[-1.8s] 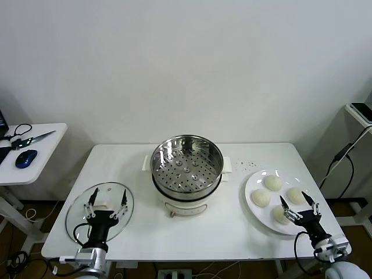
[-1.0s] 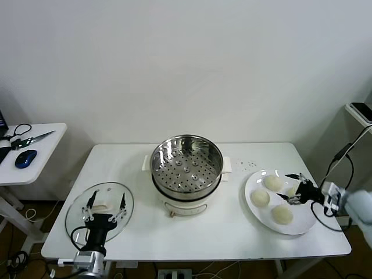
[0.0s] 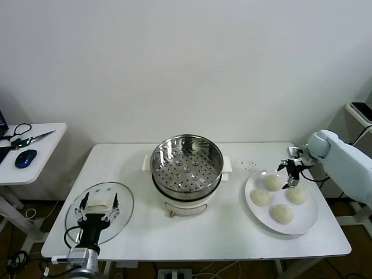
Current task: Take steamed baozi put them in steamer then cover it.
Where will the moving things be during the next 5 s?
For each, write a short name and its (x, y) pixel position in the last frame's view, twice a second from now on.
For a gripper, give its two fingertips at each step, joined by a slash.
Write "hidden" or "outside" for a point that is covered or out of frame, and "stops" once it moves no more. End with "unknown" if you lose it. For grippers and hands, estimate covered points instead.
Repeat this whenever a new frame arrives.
white baozi: (273, 183) (273, 183) (273, 182) (272, 181) (255, 147) (234, 138) (210, 145) (185, 153) stops
robot's left gripper: (89, 192)/(116, 193) (88, 195)/(115, 196) (89, 196)/(116, 197) (89, 196)/(116, 197) (89, 197)/(116, 197) (90, 196)/(117, 198) (87, 200)/(115, 201) (88, 203)/(115, 204) stops
robot's right gripper: (279, 173)/(283, 191) (275, 175)/(279, 193) (274, 177)/(278, 193) (273, 174)/(278, 189) (256, 140)/(265, 155) (216, 122)/(231, 133) (187, 138)/(204, 142) (179, 152)/(196, 154) (179, 153)/(199, 155) (193, 132)/(213, 140) (246, 150)/(257, 169)

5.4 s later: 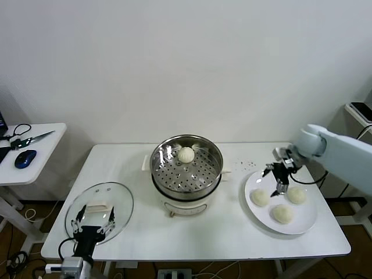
white baozi: (260, 198) (260, 198) (260, 197) (260, 189) (249, 156) (214, 137) (182, 147) (171, 165) (169, 170) stops
robot's right gripper: (266, 180)/(273, 200) (264, 187)/(269, 207) (259, 190)/(263, 208) (261, 186)/(265, 201) (252, 144)/(255, 160) (208, 127)/(211, 142) (174, 146)/(178, 161) (168, 161)/(172, 177) (172, 157)/(176, 176) (207, 142)/(213, 162) (256, 170)/(264, 191)

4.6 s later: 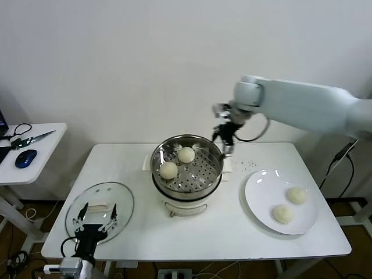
white baozi: (282, 214) (282, 214) (282, 214) (282, 214) (283, 212) (275, 181) (238, 149) (207, 159) (190, 177) (187, 184) (187, 185)
robot's left gripper: (88, 203)/(115, 203) (86, 204)/(113, 205) (87, 205)/(114, 206) (89, 206)/(116, 208) (89, 207)/(116, 209) (90, 207)/(117, 209) (89, 207)/(116, 209) (85, 209)/(112, 210) (82, 208)/(109, 209) stops
robot's right gripper: (218, 144)/(225, 163) (263, 178)/(271, 198) (281, 199)/(289, 220) (281, 204)/(290, 225) (281, 206)/(288, 222) (271, 179)/(281, 194) (231, 141)/(247, 151) (192, 158)/(210, 160) (180, 181)/(199, 181) (178, 187)/(200, 186) (182, 168)/(204, 170)

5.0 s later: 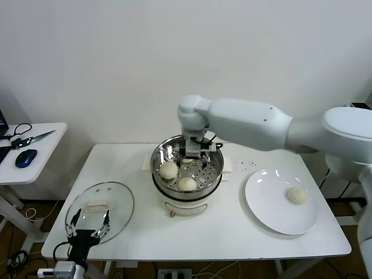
white baozi: (296, 195) (296, 195) (296, 195) (296, 195) (296, 195) (296, 194) (293, 186) (269, 154) (228, 141) (206, 154) (205, 166)
robot's left gripper: (81, 208)/(108, 209) (83, 206)/(110, 208) (85, 208)/(112, 209) (85, 211)/(112, 211) (85, 212)/(112, 213) (86, 212)/(113, 213) (87, 212)/(114, 213) (93, 209)/(119, 210) (99, 209)/(126, 211) stops
robot's right gripper: (182, 168)/(204, 170) (220, 144)/(234, 162) (272, 165)/(279, 184) (295, 183)/(302, 202) (297, 187)/(303, 206) (296, 189)/(302, 207) (296, 185)/(301, 200) (270, 146)/(273, 161) (226, 135)/(230, 150) (206, 149)/(210, 164) (206, 160)/(209, 175)

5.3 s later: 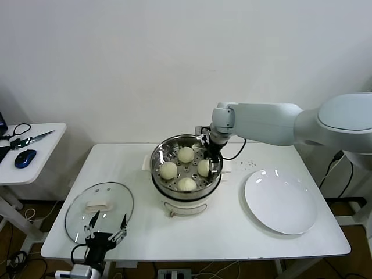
glass lid with white handle: (99, 213) (99, 213) (99, 213) (99, 213) (99, 213) (99, 213) (99, 213) (99, 213) (100, 211) (100, 211) (92, 205)
robot's left gripper: (100, 210)/(125, 213) (99, 210)/(125, 213) (96, 208)/(123, 211) (90, 205)/(117, 208) (82, 198)/(110, 203) (87, 191)/(101, 207) (95, 194)/(100, 210) (92, 187)/(95, 202) (94, 187)/(98, 198) (99, 192)/(100, 194) (94, 188)/(95, 189)
robot's right gripper: (206, 159)/(210, 176) (204, 151)/(208, 170) (207, 133)/(207, 154) (224, 128)/(212, 147) (248, 135)/(230, 147) (273, 160)/(253, 167) (280, 172)/(260, 179) (282, 178)/(261, 184) stops

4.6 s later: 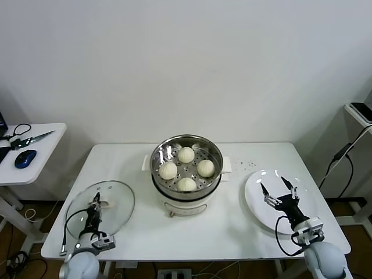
glass lid with white handle: (101, 211) (90, 203) (88, 193) (127, 173) (155, 162) (167, 162) (179, 163) (187, 163) stops
robot's left gripper: (99, 192)/(100, 194) (91, 186)/(91, 188) (80, 172)/(81, 173) (118, 149)/(119, 151) (161, 139)/(162, 141) (182, 138)/(183, 139) (186, 141)/(187, 142) (187, 142)/(187, 143) (187, 143)/(187, 144) (186, 142)/(187, 148) (179, 139)/(182, 156)
robot's right gripper: (281, 181)/(261, 187) (283, 179)/(262, 186) (283, 177)/(263, 183) (286, 176)/(266, 182) (291, 178)/(270, 184) (293, 180)/(272, 186) (292, 180)/(272, 187) (292, 181)/(272, 187) (292, 182)/(272, 188) (292, 182)/(272, 188) (289, 180)/(269, 186)

